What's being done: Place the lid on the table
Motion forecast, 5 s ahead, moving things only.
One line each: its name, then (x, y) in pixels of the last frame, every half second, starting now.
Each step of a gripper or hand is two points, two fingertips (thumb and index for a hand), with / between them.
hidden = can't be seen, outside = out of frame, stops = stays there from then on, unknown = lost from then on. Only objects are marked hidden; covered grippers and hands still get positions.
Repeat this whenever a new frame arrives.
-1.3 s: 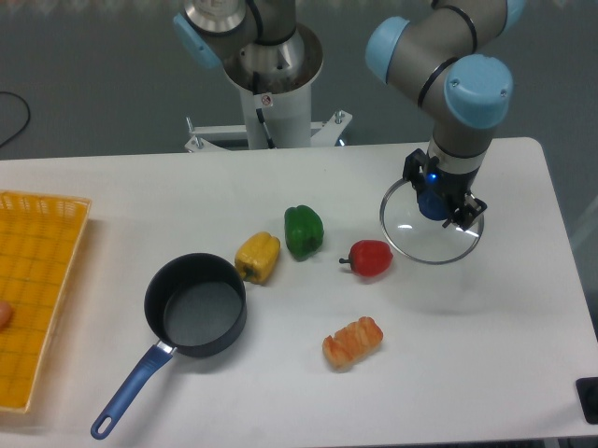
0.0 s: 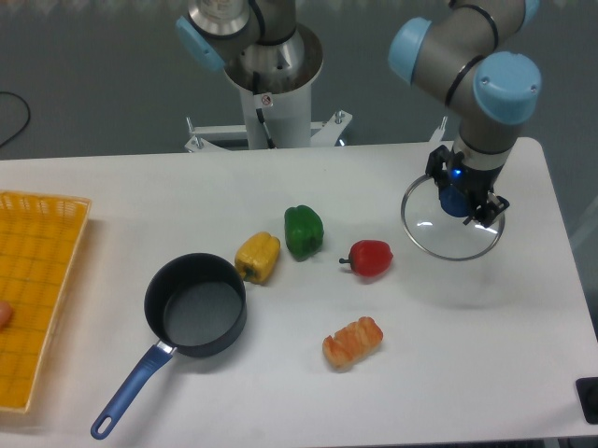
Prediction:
glass lid with blue knob: (453, 217) (469, 220) (477, 232) (477, 245) (477, 253) (480, 261) (479, 265) stops
dark saucepan with blue handle: (184, 321) (184, 321) (184, 322) (187, 327) (214, 327) (239, 324) stops
yellow bell pepper: (257, 258) (257, 258) (257, 258) (257, 258) (262, 255) (268, 245) stops
human hand: outside outside (149, 416)/(110, 376) (147, 415)/(134, 388) (163, 408)/(154, 379) (185, 400)/(178, 371) outside outside outside outside outside
gripper: (467, 221)/(443, 198) (485, 223)/(461, 200) (493, 237)/(470, 214) (492, 252)/(469, 229) (491, 259)/(468, 236) (496, 266)/(473, 243) (495, 271)/(473, 248) (494, 272)/(472, 249) (495, 273)/(470, 247) (505, 272)/(471, 237) (512, 251)/(475, 217)

